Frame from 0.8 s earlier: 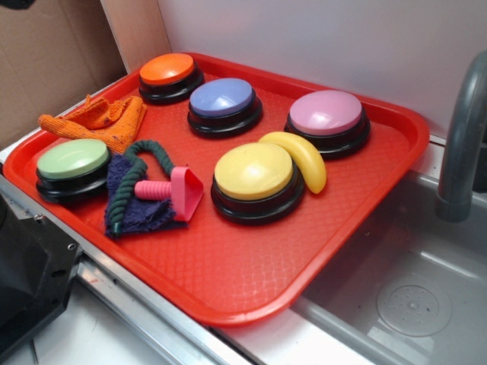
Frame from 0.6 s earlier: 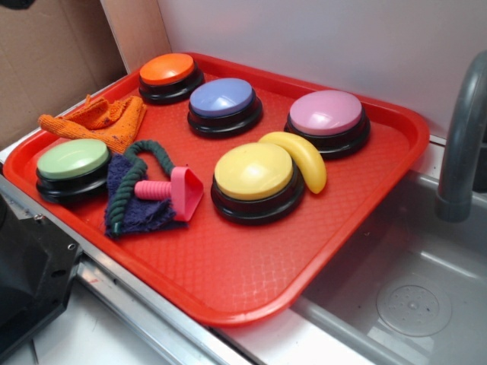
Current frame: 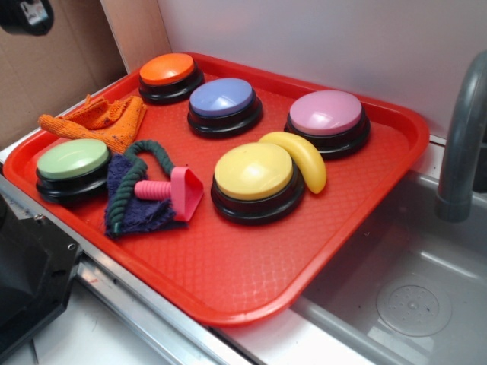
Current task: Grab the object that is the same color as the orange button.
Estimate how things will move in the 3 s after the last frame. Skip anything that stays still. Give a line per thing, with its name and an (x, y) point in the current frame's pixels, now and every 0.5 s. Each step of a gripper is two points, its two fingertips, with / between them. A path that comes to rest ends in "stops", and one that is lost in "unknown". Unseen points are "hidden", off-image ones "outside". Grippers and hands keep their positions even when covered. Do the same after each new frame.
robot's right gripper: outside/(37, 33) outside/(47, 60) (15, 101)/(67, 90) (38, 136)/(84, 119) (54, 141)/(93, 125) (74, 131)/(91, 123) (81, 98)/(96, 95)

